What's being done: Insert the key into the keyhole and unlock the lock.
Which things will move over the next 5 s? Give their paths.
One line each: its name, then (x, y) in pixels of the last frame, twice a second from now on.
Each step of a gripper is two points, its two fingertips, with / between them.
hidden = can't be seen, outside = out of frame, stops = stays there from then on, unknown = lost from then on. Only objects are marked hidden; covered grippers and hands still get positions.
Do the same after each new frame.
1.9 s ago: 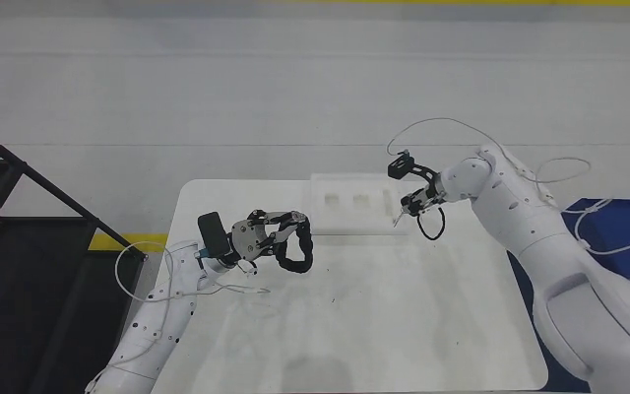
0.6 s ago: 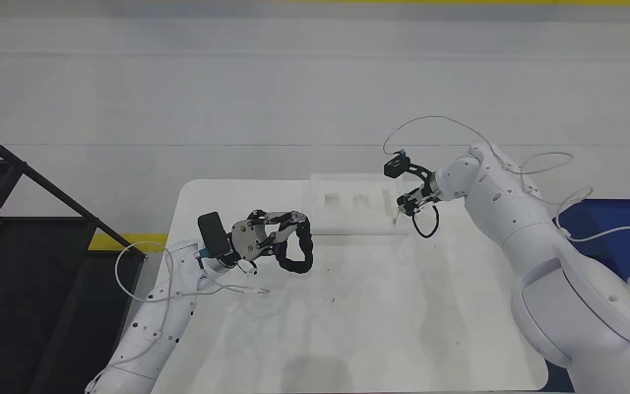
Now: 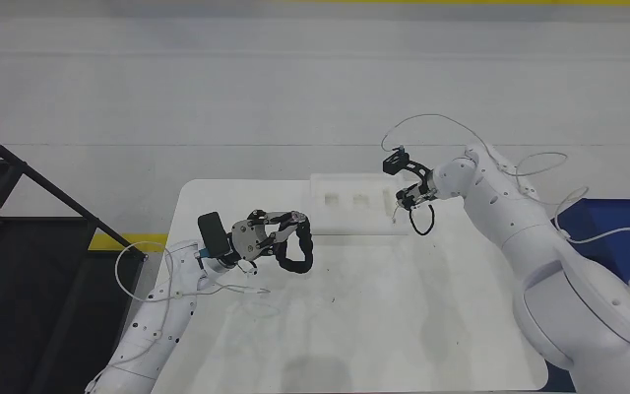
robot's right gripper: (398, 205)/(398, 205) (399, 202)/(399, 202) (399, 207)/(400, 207) (400, 213)/(400, 213) (399, 210)/(399, 209) (397, 210)/(397, 209) (398, 214)/(398, 214) (396, 215)/(396, 214) (397, 213)/(411, 199) (402, 214)/(415, 204) (381, 218)/(406, 211)

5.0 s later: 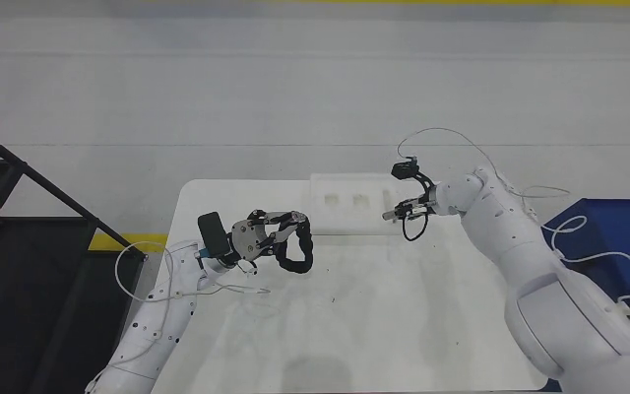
small silver key: (392, 218) (393, 221) (394, 221) (395, 221) (398, 210) (401, 200) (398, 182) (406, 181) (419, 181) (422, 178) (418, 182)
robot's right gripper: (381, 218)/(406, 211) (384, 223)/(401, 219) (388, 222)/(400, 220) (392, 222)/(395, 222) (400, 215)/(401, 215) (404, 199)/(404, 199) (400, 182)/(401, 181) (407, 182)/(407, 181) (423, 183)/(424, 182) (427, 177)/(427, 177) (427, 177)/(427, 177)

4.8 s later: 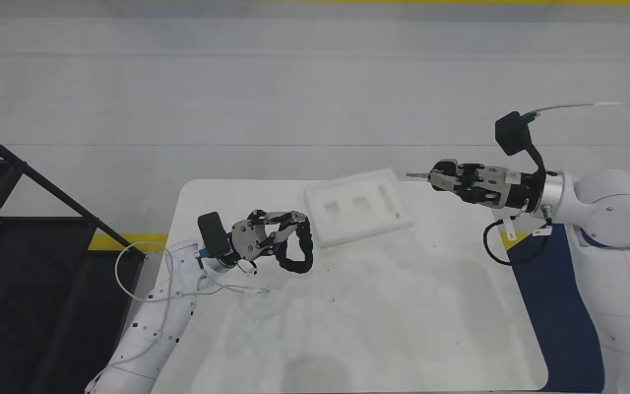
small silver key: (420, 175) (414, 191) (404, 220) (396, 245) (396, 240) (390, 252) stops
black sleeved chain lock: (295, 245) (312, 256) (341, 276) (352, 259) (351, 263) (358, 263) (360, 263) stops
robot's left gripper: (296, 215)/(297, 218) (299, 217)/(300, 219) (345, 246)/(345, 248) (365, 244)/(366, 247) (365, 243)/(366, 246) (372, 243)/(373, 245) (375, 246)/(376, 248) (376, 245)/(377, 247) (376, 247)/(377, 250) (380, 252)/(381, 254) (381, 251)/(382, 253)
robot's right gripper: (427, 177)/(427, 177) (423, 181)/(423, 180) (411, 221)/(411, 220) (402, 246)/(402, 245) (402, 241)/(402, 240) (396, 252)/(396, 251) (398, 249)/(399, 248) (398, 250)/(398, 249) (399, 250)/(400, 249) (402, 255)/(403, 254) (393, 255)/(394, 254)

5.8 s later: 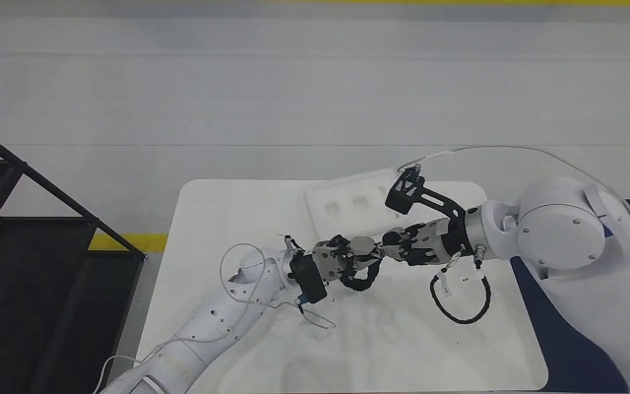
small silver key: (381, 250) (380, 248) (382, 246) (388, 241) (388, 237) (386, 235) (385, 232) (384, 231) (382, 231) (381, 235) (386, 244)
robot's left gripper: (379, 249)/(380, 251) (379, 247)/(379, 249) (378, 246)/(379, 248) (374, 240)/(375, 242) (362, 227)/(363, 229) (367, 226)/(367, 228) (375, 227)/(376, 229) (382, 233)/(383, 235) (374, 234)/(374, 237) (371, 244)/(371, 246) (376, 250)/(376, 253)
robot's right gripper: (383, 252)/(383, 251) (377, 252)/(378, 251) (366, 258)/(385, 230) (382, 263)/(391, 195) (392, 268)/(397, 195) (394, 273)/(396, 196) (388, 284)/(383, 204) (386, 291)/(377, 213) (406, 272)/(393, 195) (399, 253)/(389, 215) (388, 259)/(378, 228)

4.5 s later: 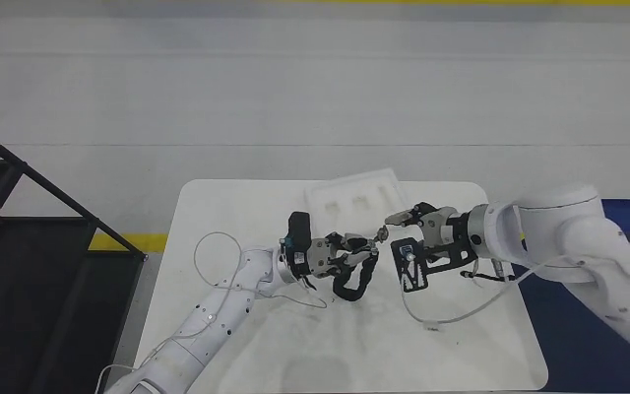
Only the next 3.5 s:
small silver key: (381, 235) (386, 244) (386, 249) (386, 255) (376, 267) (373, 275) (375, 281) (377, 286)
black sleeved chain lock: (355, 273) (358, 275) (360, 277) (369, 284) (364, 289) stops
robot's left gripper: (371, 244)/(371, 246) (376, 250)/(376, 253) (377, 252)/(378, 255) (382, 258)/(383, 260) (375, 258)/(375, 260) (359, 265)/(361, 284) (339, 190)/(347, 249) (325, 127)/(336, 189)
robot's right gripper: (399, 253)/(389, 215) (388, 259)/(378, 228) (376, 251)/(376, 249) (374, 259)/(374, 258) (385, 269)/(385, 219) (394, 280)/(399, 206) (395, 262)/(399, 197) (402, 212)/(407, 149)

